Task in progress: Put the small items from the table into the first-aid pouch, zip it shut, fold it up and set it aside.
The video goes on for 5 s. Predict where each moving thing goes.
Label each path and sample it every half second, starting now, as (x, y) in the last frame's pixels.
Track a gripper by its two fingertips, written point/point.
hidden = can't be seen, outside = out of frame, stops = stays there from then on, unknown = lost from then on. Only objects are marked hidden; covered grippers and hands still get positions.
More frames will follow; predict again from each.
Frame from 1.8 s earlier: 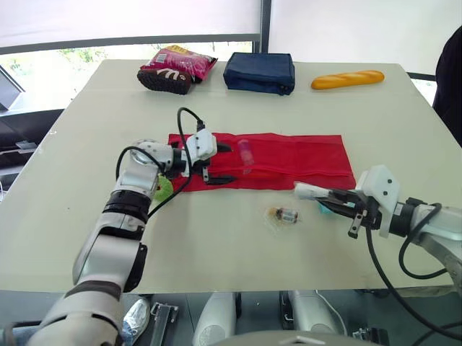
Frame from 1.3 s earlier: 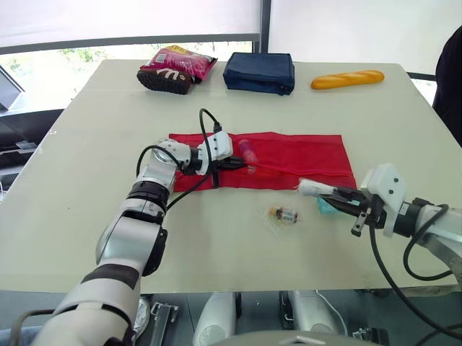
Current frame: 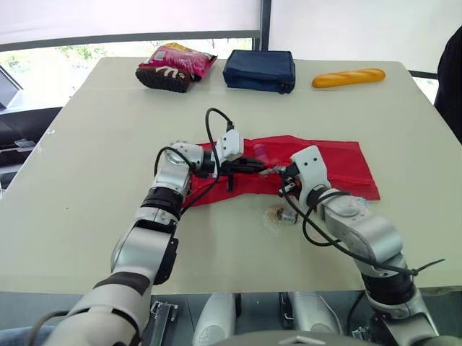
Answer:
white gauze roll: (274, 172) (274, 160) (276, 163) (278, 167) (279, 169) (278, 169) (278, 170) (279, 170) (280, 170) (282, 170) (284, 168)
small vial in plastic wrap: (283, 216) (283, 216) (283, 216) (283, 216) (283, 216) (283, 216) (283, 216) (283, 216) (283, 216) (292, 193) (300, 191)
right gripper: (274, 168)/(276, 176) (269, 160)/(269, 169) (310, 171)/(305, 191) (350, 181)/(340, 212) (382, 188)/(372, 228) (401, 188)/(394, 231) (382, 190)/(373, 230) (306, 199)/(297, 235) (290, 213)/(285, 226) (302, 194)/(295, 206) (309, 192)/(302, 204)

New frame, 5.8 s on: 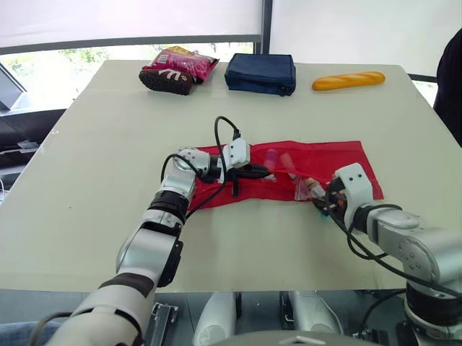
red first-aid pouch: (282, 173) (288, 175) (291, 177) (275, 174) (259, 171) stops
white gauze roll: (288, 166) (287, 167) (287, 167) (270, 166) (254, 165) (252, 164) (253, 164) hidden hidden hidden hidden
small vial in plastic wrap: (311, 188) (299, 182) (292, 177) (280, 172) (267, 166) (266, 165) (266, 166) hidden hidden hidden hidden
left gripper: (271, 171)/(271, 174) (276, 173)/(276, 176) (279, 175)/(279, 179) (262, 174)/(262, 178) (244, 173)/(244, 177) (243, 161)/(241, 181) (267, 152)/(263, 184) (304, 155)/(303, 186) (314, 167)/(314, 183) (310, 171)/(311, 174) (311, 168)/(312, 178)
right gripper: (320, 190)/(313, 200) (305, 180)/(300, 188) (293, 173)/(290, 179) (325, 173)/(313, 188) (357, 172)/(336, 198) (391, 180)/(368, 209) (415, 182)/(387, 211) (420, 179)/(385, 205) (418, 182)/(382, 207) (402, 187)/(369, 213) (387, 190)/(357, 216)

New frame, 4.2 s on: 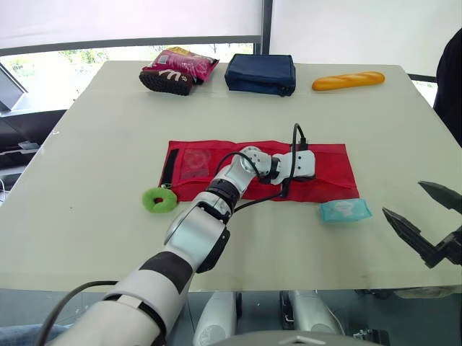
red first-aid pouch: (258, 171) (258, 171) (258, 171) (257, 171) (251, 170) (242, 169) (244, 168) (246, 168) (248, 169) (254, 169) (258, 173)
light blue wipes pack: (345, 210) (345, 210) (345, 210) (345, 210) (341, 210) (336, 209) (338, 210) (343, 214) (334, 193) (329, 187) (329, 179)
green plush ring zipper pull: (160, 200) (160, 200) (160, 200) (159, 200) (154, 201) (145, 202) (146, 202) (147, 202) (149, 200) (153, 201) (154, 201)
left gripper: (315, 173)/(315, 177) (308, 170)/(308, 173) (316, 167)/(318, 184) (321, 172)/(324, 187) (315, 175)/(315, 177) (306, 170)/(306, 172) (309, 171)/(309, 173) (311, 171)/(311, 174) (315, 171)/(315, 173) (325, 170)/(325, 173) (330, 172)/(330, 175)
right gripper: (418, 182)/(382, 208) (395, 189)/(362, 215) (387, 189)/(356, 215) (390, 189)/(359, 214) (382, 190)/(358, 219) (356, 192)/(352, 228) (343, 195)/(349, 225) (347, 204)/(348, 220) (340, 188)/(334, 200) (332, 180)/(324, 190) (329, 178)/(320, 187)

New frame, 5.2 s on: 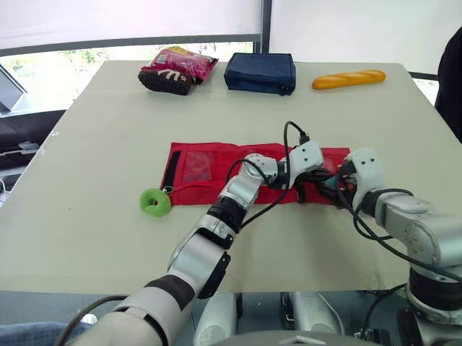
red first-aid pouch: (260, 174) (263, 174) (263, 175) (264, 175) (265, 176) (273, 179) (308, 191) (343, 198) stops
white gauze roll: hidden hidden hidden hidden hidden hidden (304, 182) (338, 190) stops
small vial in plastic wrap: hidden hidden hidden hidden hidden hidden (318, 185) (353, 192) stops
light blue wipes pack: (328, 175) (327, 174) (328, 172) (329, 169) (329, 168) (338, 171) (375, 182) (411, 188) stops
green plush ring zipper pull: (155, 202) (156, 202) (157, 202) (157, 201) (158, 201) (163, 203) (189, 209) (226, 215) stops
left gripper: (333, 173)/(333, 176) (334, 177)/(334, 179) (335, 178)/(335, 180) (335, 178)/(335, 181) (336, 175)/(337, 182) (323, 171)/(325, 190) (262, 179)/(260, 217) (230, 178)/(235, 219) (206, 172)/(223, 194) (233, 184)/(245, 194) (243, 185)/(249, 190)
right gripper: (328, 177)/(318, 185) (357, 187)/(337, 200) (362, 184)/(346, 195) (368, 182)/(354, 189) (364, 190)/(356, 194) (366, 204)/(363, 207) (408, 219)/(406, 221) (441, 226)/(439, 229) (419, 199)/(399, 223) (367, 175)/(350, 212) (353, 176)/(336, 213)

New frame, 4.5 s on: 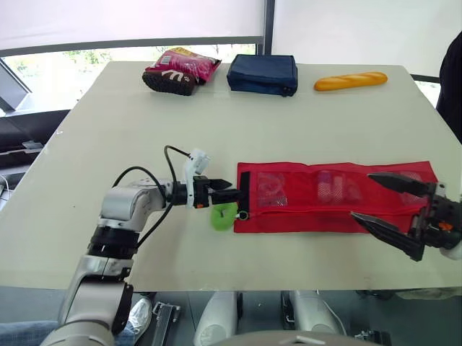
red first-aid pouch: (343, 197) (343, 197) (344, 197) (345, 196) (346, 196) (346, 195) (339, 193) (319, 190) (299, 189) (277, 181) (274, 180)
white gauze roll: (338, 189) (339, 190) (339, 190) (340, 189) (340, 187) (341, 187) (335, 185) (317, 183) (296, 182) (275, 174) (272, 172)
small vial in plastic wrap: (353, 191) (353, 191) (354, 192) (355, 191) (356, 190) (356, 190) (350, 188) (332, 184) (312, 184) (289, 176) (286, 174)
light blue wipes pack: (411, 187) (411, 187) (411, 187) (412, 187) (413, 187) (413, 187) (407, 185) (388, 179) (368, 178) (346, 172) (343, 171)
green plush ring zipper pull: (224, 215) (225, 217) (227, 218) (228, 218) (228, 217) (233, 211) (262, 194) (320, 184) (411, 191) (418, 193) (405, 200)
left gripper: (233, 184)/(245, 194) (243, 185)/(249, 190) (253, 185)/(254, 187) (254, 184)/(255, 186) (254, 183)/(256, 185) (255, 183)/(256, 184) (248, 184)/(249, 186) (231, 188)/(232, 189) (210, 188)/(211, 190) (191, 178)/(193, 179) (175, 157)/(184, 167)
right gripper: (367, 175)/(350, 212) (353, 176)/(336, 213) (338, 176)/(322, 215) (295, 191)/(284, 226) (252, 206)/(247, 237) (241, 211)/(241, 222) (270, 200)/(268, 204) (326, 192)/(323, 195) (413, 198)/(410, 201) (419, 197)/(416, 199) (396, 200)/(384, 200)

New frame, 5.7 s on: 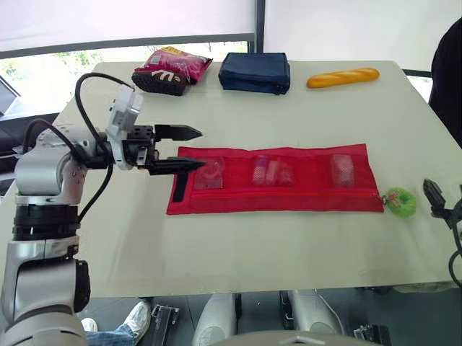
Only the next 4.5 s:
red first-aid pouch: (274, 180) (273, 180) (271, 179) (268, 179) (279, 181) (265, 178) (250, 179) stops
green plush ring zipper pull: (401, 202) (398, 201) (396, 199) (388, 197) (393, 200) (353, 168) (302, 173) (259, 173) (250, 172) (250, 172)
left gripper: (203, 134)/(206, 163) (237, 144)/(225, 190) (241, 157)/(224, 212) (244, 155)/(228, 211) (244, 149)/(229, 205) (229, 141)/(220, 194) (207, 133)/(205, 183) (196, 135)/(199, 179) (191, 136)/(194, 177) (168, 141)/(182, 163)
right gripper: (428, 180)/(424, 182) (379, 212)/(355, 217) (380, 200)/(354, 209) (369, 201)/(358, 206) (378, 204)/(376, 207) (341, 176)/(339, 180) (282, 190)/(280, 194) (288, 176)/(281, 200) (291, 159)/(284, 175) (281, 173)/(280, 175)

